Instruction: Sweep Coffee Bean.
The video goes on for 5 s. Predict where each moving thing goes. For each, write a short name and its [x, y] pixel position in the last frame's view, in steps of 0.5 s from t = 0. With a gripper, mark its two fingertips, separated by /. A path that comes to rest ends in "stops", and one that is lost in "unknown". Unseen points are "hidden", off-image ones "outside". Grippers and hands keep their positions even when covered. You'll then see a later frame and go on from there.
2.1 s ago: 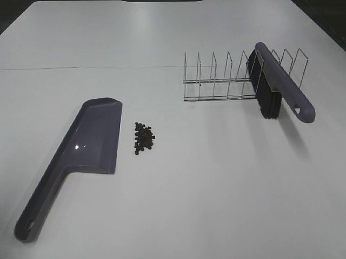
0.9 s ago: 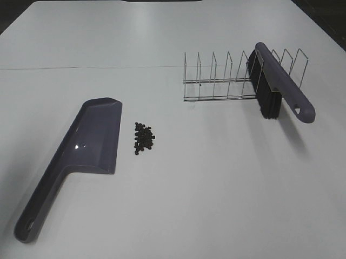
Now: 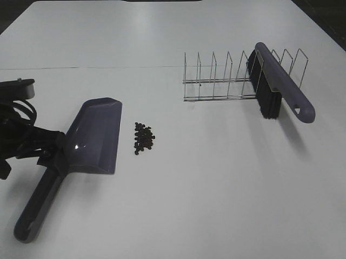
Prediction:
purple-grey dustpan: [75, 159] [75, 159] [75, 159] [75, 159] [73, 160] [68, 161] [63, 157] [63, 152] [63, 152] [61, 155] [61, 157]
left gripper: [4, 179]/[64, 174] [16, 183]/[71, 182] [27, 182]/[79, 181] [33, 186]/[73, 188] [39, 187]/[62, 189] [30, 186]/[50, 191] [20, 180]/[38, 186] [21, 176]/[39, 182] [20, 176]/[37, 182] [18, 180]/[35, 185] [16, 181]/[34, 186]

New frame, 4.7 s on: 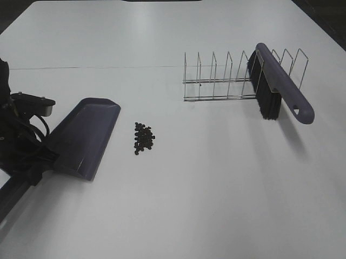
purple-grey brush with black bristles: [278, 85] [278, 85] [278, 85] [278, 85] [278, 85] [278, 85] [278, 85] [278, 84] [283, 75] [288, 65] [294, 55]
right gripper: outside outside [303, 65]/[345, 64] [285, 59]/[329, 57] [264, 54]/[304, 50] [260, 64]/[296, 60] [260, 73]/[293, 69] [261, 74]/[292, 69] [268, 67]/[293, 61] [275, 59]/[295, 54] [283, 50]/[299, 45]

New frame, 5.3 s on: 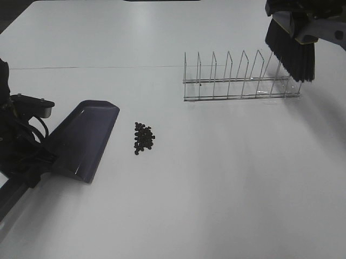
purple-grey dustpan: [60, 158] [60, 158] [59, 151] [81, 154] [87, 157] [88, 159] [88, 160] [85, 158] [71, 147] [58, 137] [66, 135]
purple-grey brush with black bristles: [303, 42] [314, 46] [308, 100] [275, 112] [227, 126] [175, 137] [135, 135] [136, 120] [194, 82] [253, 48] [314, 60]
pile of dark coffee beans: [144, 138] [144, 138] [144, 138] [144, 138] [144, 138] [144, 138] hidden hidden hidden [68, 128] [78, 122]
left gripper: [16, 182]/[33, 187] [15, 182]/[32, 187] [14, 173]/[31, 179] [37, 172]/[53, 180] [44, 175]/[59, 183] [45, 178]/[61, 187] [45, 179]/[61, 187] [43, 177]/[59, 185] [30, 170]/[47, 176] [19, 163]/[38, 168] [33, 162]/[54, 165]
right gripper: [293, 38]/[311, 32] [304, 41]/[323, 35] [297, 97]/[316, 91] [257, 110]/[273, 104] [207, 122]/[223, 115] [158, 131]/[174, 125] [124, 129]/[141, 123] [123, 114]/[140, 106] [178, 77]/[197, 70] [235, 44]/[254, 37] [304, 53]/[324, 46]

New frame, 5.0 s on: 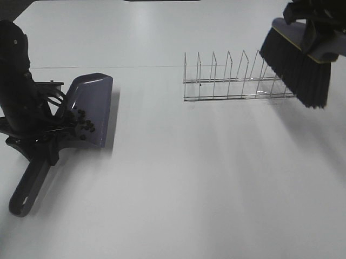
purple-grey dustpan: [66, 135] [67, 134] [67, 134] [67, 134] [67, 134] [67, 134] [67, 134] [67, 134] [69, 135] [70, 137] [89, 133]
purple-grey brush with black bristles: [314, 60] [320, 92] [322, 98] [315, 100] [304, 90] [300, 100] [301, 90] [301, 92] [299, 92] stops
pile of dark coffee beans: [78, 122] [78, 121] [78, 121] [78, 121] [78, 121] [78, 121] [78, 121] [79, 122] [80, 123] [82, 124] [99, 122]
left gripper: [33, 162]/[54, 165] [34, 161]/[55, 165] [34, 161]/[55, 165] [34, 161]/[55, 165] [34, 161]/[55, 165] [34, 161]/[55, 165] [34, 161]/[55, 165] [34, 161]/[55, 165] [35, 163]/[57, 166] [37, 164]/[58, 166] [57, 158]/[77, 161]
right gripper: [304, 53]/[324, 46] [311, 89]/[330, 83] [311, 95]/[329, 90] [304, 98]/[321, 92] [294, 87]/[311, 83] [289, 94]/[306, 90] [289, 87]/[305, 82] [288, 88]/[305, 83] [290, 64]/[317, 60] [292, 39]/[328, 36] [303, 41]/[342, 39]

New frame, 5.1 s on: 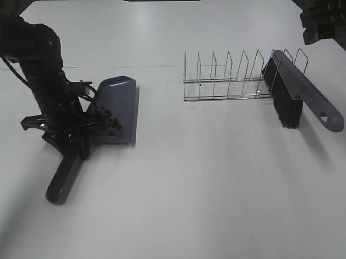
left gripper: [65, 156]/[85, 159] [69, 154]/[93, 155] [62, 145]/[99, 144] [39, 123]/[80, 121] [0, 94]/[31, 92] outside outside outside outside outside outside
right gripper: [307, 44]/[345, 43] [320, 48]/[345, 48] [332, 51]/[345, 51] [341, 67]/[345, 67] outside outside outside outside outside outside outside

